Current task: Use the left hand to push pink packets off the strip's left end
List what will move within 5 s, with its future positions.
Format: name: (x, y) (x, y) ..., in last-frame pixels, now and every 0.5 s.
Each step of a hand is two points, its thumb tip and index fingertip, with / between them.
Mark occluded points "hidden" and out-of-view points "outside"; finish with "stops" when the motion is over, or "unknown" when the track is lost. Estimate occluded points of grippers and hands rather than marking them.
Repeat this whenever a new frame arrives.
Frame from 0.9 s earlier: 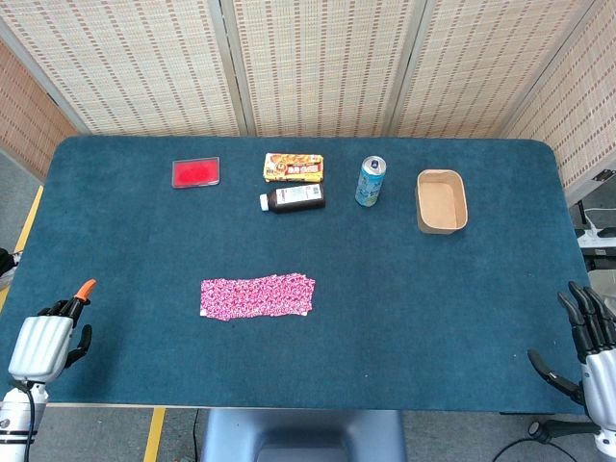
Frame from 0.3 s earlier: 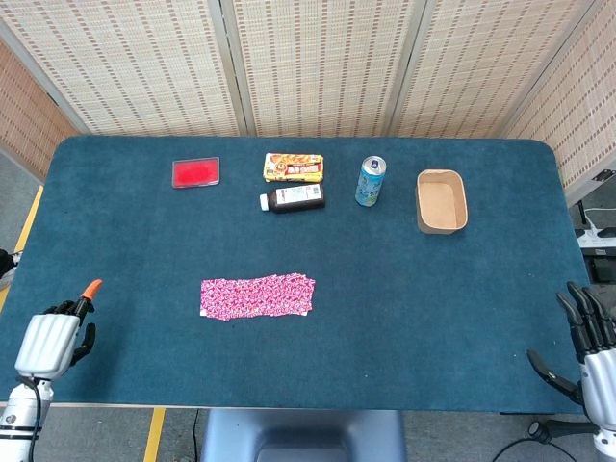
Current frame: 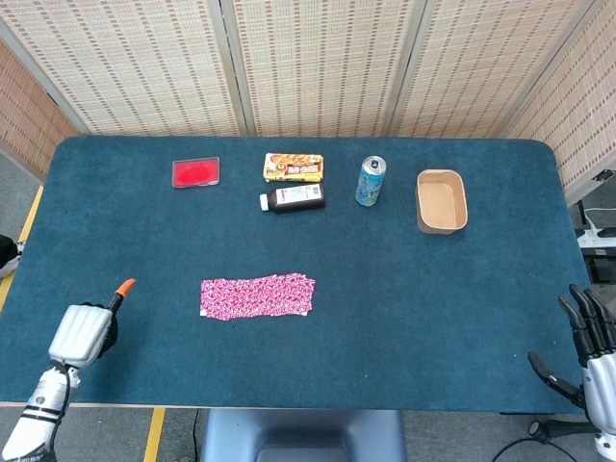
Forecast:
pink patterned packet: (213, 295) (213, 295) (213, 295) (213, 295) (212, 295) (205, 291) (177, 283) (141, 279) (134, 278) stops
left robot hand: (115, 319)/(134, 280) (157, 314)/(179, 278) (175, 324)/(197, 290) (185, 328)/(209, 295) (194, 331)/(217, 299) (189, 329)/(211, 296) (168, 323)/(184, 287) (139, 318)/(151, 281) (169, 326)/(191, 291) (188, 342)/(213, 309) (188, 339)/(212, 306)

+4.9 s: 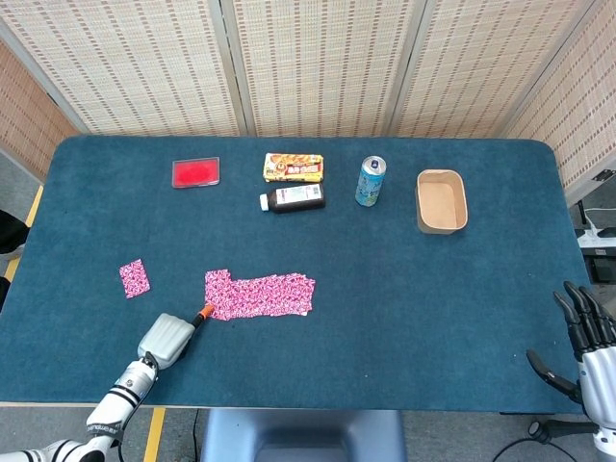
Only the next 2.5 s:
pink patterned packet: (217, 287) (215, 289) (212, 284) (203, 274) (185, 259) (174, 251)
left robot hand: (188, 339)/(212, 306) (188, 340)/(213, 308) (191, 331)/(214, 298) (188, 319)/(208, 285) (176, 303)/(190, 269) (167, 293)/(178, 259)

